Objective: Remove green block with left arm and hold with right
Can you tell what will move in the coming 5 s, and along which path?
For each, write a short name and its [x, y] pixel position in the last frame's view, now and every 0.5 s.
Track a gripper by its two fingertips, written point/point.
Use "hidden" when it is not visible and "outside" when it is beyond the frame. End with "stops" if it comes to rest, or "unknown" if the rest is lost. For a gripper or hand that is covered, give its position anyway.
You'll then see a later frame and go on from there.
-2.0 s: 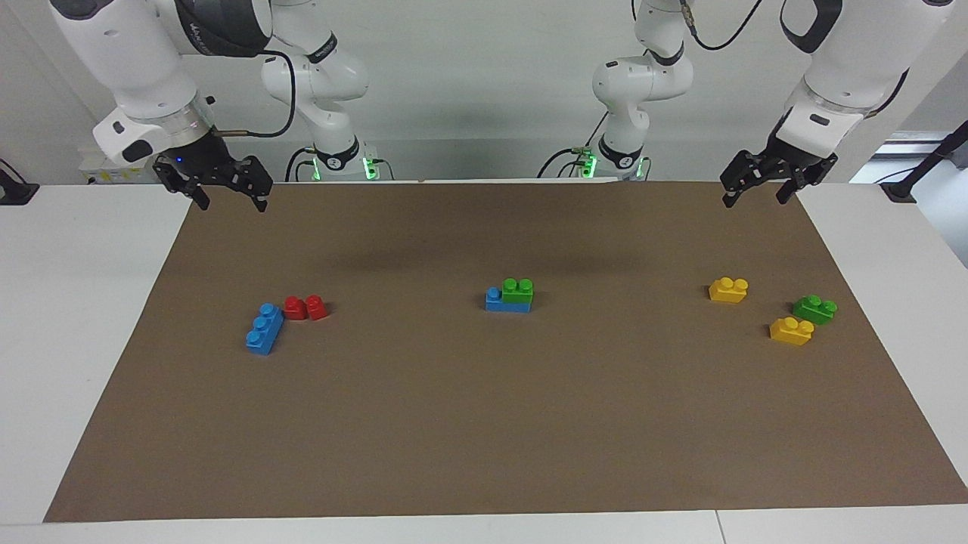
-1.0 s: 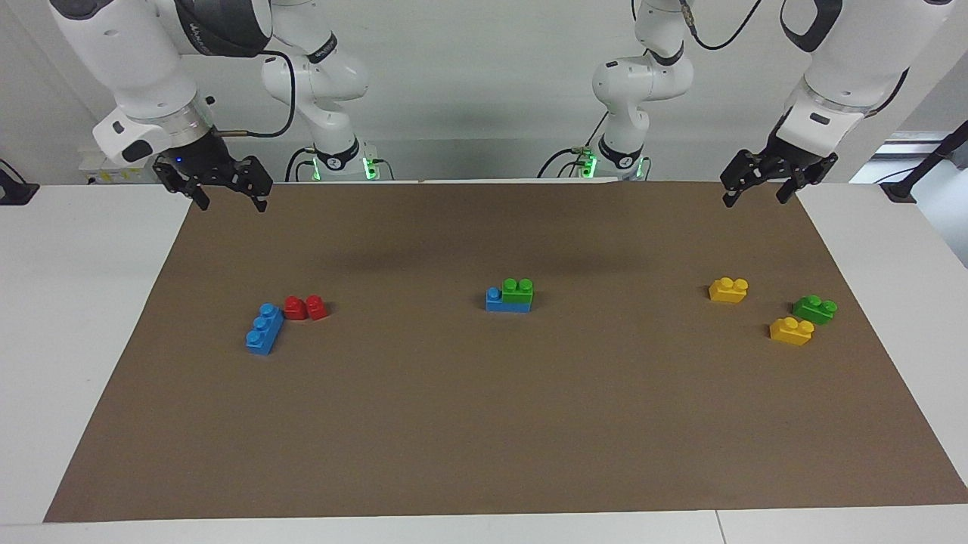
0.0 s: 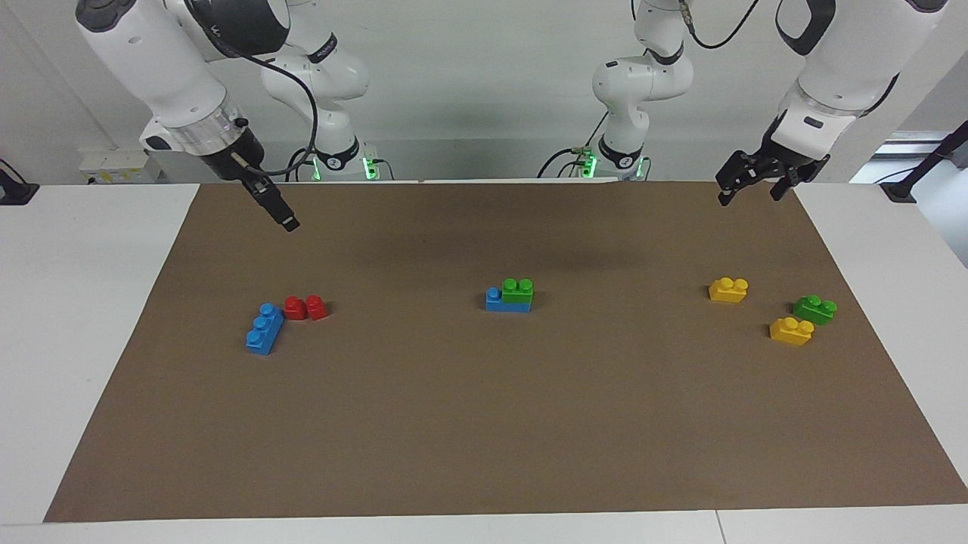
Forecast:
robot's left gripper: [727, 201]/[775, 196] [708, 205]/[746, 187] [677, 206]/[703, 179] [626, 215]/[635, 181] [572, 221]/[571, 187] [548, 248]/[543, 214] [539, 265]/[532, 231] [534, 281]/[526, 247] [533, 296]/[524, 262] [532, 310]/[523, 276] [533, 312]/[524, 278]
robot's right gripper: [269, 199]/[292, 227] [355, 203]/[363, 240] [399, 213]/[399, 253] [440, 230]/[441, 266] [461, 243]/[460, 279] [471, 250]/[471, 285] [474, 261]/[473, 295] [482, 272]/[480, 305] [491, 275]/[490, 308] [493, 280]/[492, 312] [494, 286]/[492, 312]

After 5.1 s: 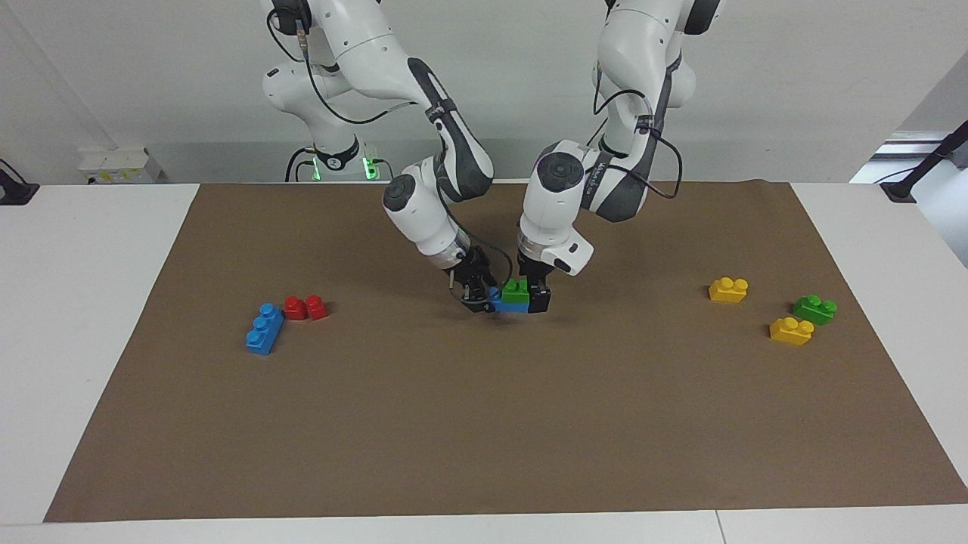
green block: [517, 290] [517, 290] [517, 290] [519, 291] [521, 289] [541, 281] [575, 282] [638, 294] [693, 302] [713, 314] [726, 331]
long blue block: [508, 302] [508, 302] [508, 302] [511, 304] [513, 304] [513, 302] [498, 301] [421, 306] [355, 325] [334, 334] [321, 341]
robot's left gripper: [533, 312]/[524, 278] [532, 312]/[523, 278] [531, 311]/[522, 277] [523, 304]/[518, 284] [522, 302]/[520, 288] [544, 290]/[540, 277] [580, 293]/[579, 279] [640, 305]/[641, 291] [695, 312]/[697, 299] [730, 323]/[732, 310] [731, 341]/[733, 329]
robot's right gripper: [494, 287]/[492, 311] [495, 295]/[493, 309] [496, 297]/[494, 309] [499, 297]/[497, 309] [499, 297]/[497, 309] [500, 298]/[499, 309] [480, 298]/[480, 310] [404, 307]/[405, 320] [344, 324]/[344, 338] [316, 336]/[315, 350] [306, 338]/[304, 353]

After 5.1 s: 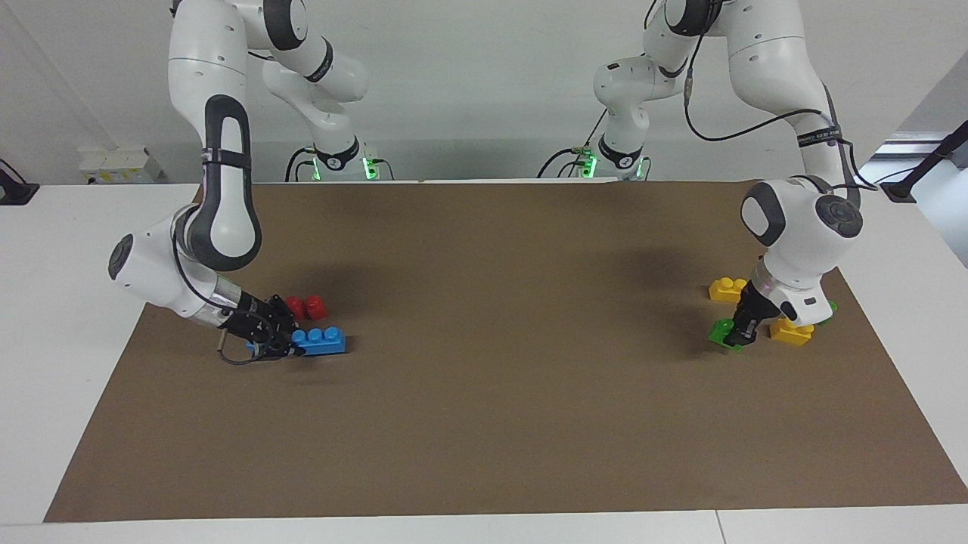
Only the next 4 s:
robot's left gripper: [731, 343]/[734, 331] [737, 349]/[740, 337] [738, 350]/[742, 339] [739, 356]/[750, 329] [754, 340]/[769, 311] [749, 291]/[782, 272] [720, 229]/[764, 216] [717, 202]/[765, 194] [717, 201]/[762, 195]
robot's right gripper: [306, 339]/[304, 353] [308, 336]/[306, 354] [303, 318]/[298, 355] [282, 284]/[282, 319] [267, 231]/[295, 250] [224, 211]/[277, 212] [210, 211]/[265, 212] stops

